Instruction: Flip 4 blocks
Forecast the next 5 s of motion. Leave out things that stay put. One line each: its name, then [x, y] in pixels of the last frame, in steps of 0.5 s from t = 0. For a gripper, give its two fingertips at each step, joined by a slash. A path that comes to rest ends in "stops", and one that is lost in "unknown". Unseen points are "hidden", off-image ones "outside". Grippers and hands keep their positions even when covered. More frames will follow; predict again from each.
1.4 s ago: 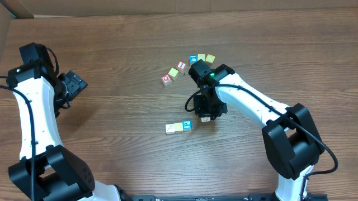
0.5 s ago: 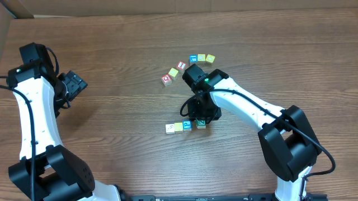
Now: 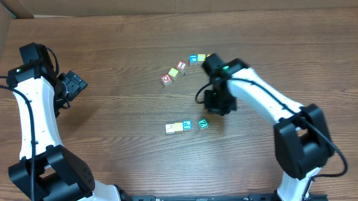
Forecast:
green Z block: [203, 124] [200, 125] [197, 125] [194, 126] stops
robot's left gripper: [60, 112]/[81, 90] [60, 112]/[81, 90] [60, 112]/[81, 90] [60, 112]/[81, 90] [60, 112]/[81, 90] [60, 112]/[81, 90] [60, 112]/[81, 90] [60, 112]/[81, 90] [60, 112]/[81, 90] [60, 112]/[81, 90] [57, 94]/[75, 71]
robot's right gripper: [212, 113]/[216, 113] [213, 123]/[213, 123] [201, 128]/[201, 128] [202, 122]/[206, 123] [210, 109]/[217, 110] [210, 109]/[217, 110] [208, 109]/[219, 109] [207, 108]/[214, 108] [204, 110]/[204, 110] [202, 114]/[202, 114] [205, 112]/[206, 112]

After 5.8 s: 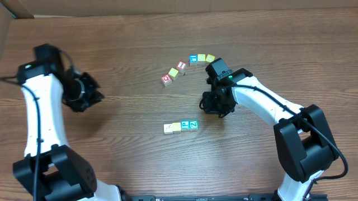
robot's left gripper: [102, 99]/[102, 98] [143, 102]/[143, 102] [146, 120]/[146, 120] [152, 127]/[152, 127] [154, 132]/[154, 132] [156, 131]/[156, 131] stops
robot's right gripper: [207, 111]/[210, 111] [207, 112]/[210, 112] [209, 114]/[209, 114] [207, 119]/[207, 119] [205, 119]/[205, 119] [199, 123]/[199, 123] [199, 123]/[199, 123] [207, 120]/[207, 120] [200, 124]/[200, 124] stops

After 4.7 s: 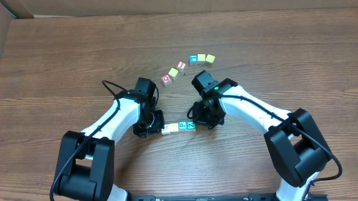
white picture block: [166, 130] [165, 130] [165, 129] [166, 128] [166, 125] [167, 121] [169, 117] [169, 114] stops
yellow block: [175, 128] [173, 128] [174, 128] [174, 128] [174, 126] [174, 123] [174, 122] [167, 125] stops
blue P block: [182, 127] [182, 127] [182, 127] [182, 127] [182, 126] [182, 125] [182, 126] [176, 131] stops
robot's left gripper: [157, 131]/[157, 131] [157, 131]/[157, 131] [158, 129]/[158, 129] [159, 126]/[159, 126] [159, 122]/[159, 122] [160, 117]/[160, 117] [166, 109]/[166, 109] [173, 108]/[173, 108] [166, 84]/[166, 84] [153, 107]/[153, 107] [158, 122]/[158, 122]
robot's right gripper: [200, 124]/[200, 124] [196, 125]/[196, 125] [197, 126]/[197, 126] [197, 127]/[197, 127] [197, 128]/[197, 128] [196, 129]/[196, 129] [197, 132]/[197, 132] [193, 133]/[193, 133] [196, 133]/[197, 133] [198, 123]/[199, 124] [199, 126]/[202, 126]

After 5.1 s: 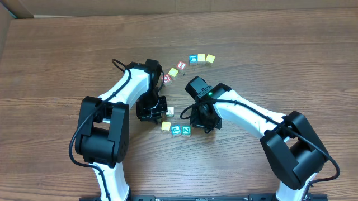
robot's left gripper: [158, 123]/[158, 123] [154, 129]/[154, 129] [154, 119]/[154, 119] [117, 102]/[124, 97] [125, 104]/[125, 104] [150, 124]/[150, 124] [157, 118]/[157, 118] [165, 116]/[165, 116] [166, 122]/[166, 122] [165, 124]/[165, 124] [164, 125]/[164, 125]
robot's right gripper: [199, 126]/[202, 127] [198, 127]/[202, 127] [193, 121]/[204, 121] [165, 108]/[182, 107] [161, 124]/[176, 122] [194, 109]/[205, 110] [205, 105]/[216, 106] stops

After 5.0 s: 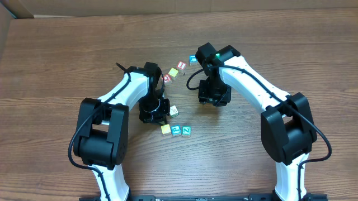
robot's left gripper: [164, 125]/[164, 125] [166, 126]/[166, 126] [154, 117]/[154, 117] [153, 135]/[153, 135] [157, 134]/[157, 134] [161, 132]/[161, 132] [159, 129]/[159, 129] [136, 99]/[150, 94] [123, 101]/[139, 93] [125, 100]/[141, 93] [126, 100]/[141, 94]
robot's right gripper: [204, 104]/[216, 105] [205, 105]/[216, 106] [214, 113]/[214, 113] [200, 125]/[200, 125] [195, 131]/[195, 131] [191, 130]/[191, 130] [191, 130]/[191, 130] [193, 111]/[206, 113] [173, 106]/[186, 105] [168, 110]/[179, 109] [154, 123]/[165, 120]

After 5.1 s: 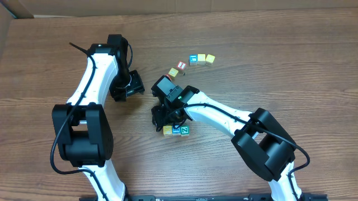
white picture block: hidden [161, 116] [161, 116] [158, 124] [158, 128] stops
robot's left gripper: [127, 99]/[140, 94] [153, 95]/[153, 95] [163, 105]/[163, 105] [159, 119]/[159, 119] [160, 121]/[160, 121] [156, 116]/[157, 116] [155, 115]/[155, 115] [156, 123]/[156, 123] [151, 124]/[151, 124] [147, 130]/[147, 130] [149, 131]/[149, 131]
robot's right gripper: [155, 122]/[166, 119] [176, 95]/[189, 94] [205, 88]/[229, 92] [205, 87]/[230, 90] [203, 83]/[228, 87] [203, 83]/[228, 87] [204, 86]/[226, 89] [204, 86]/[226, 89] [205, 88]/[227, 92] [219, 108]/[219, 108] [217, 113]/[217, 113]

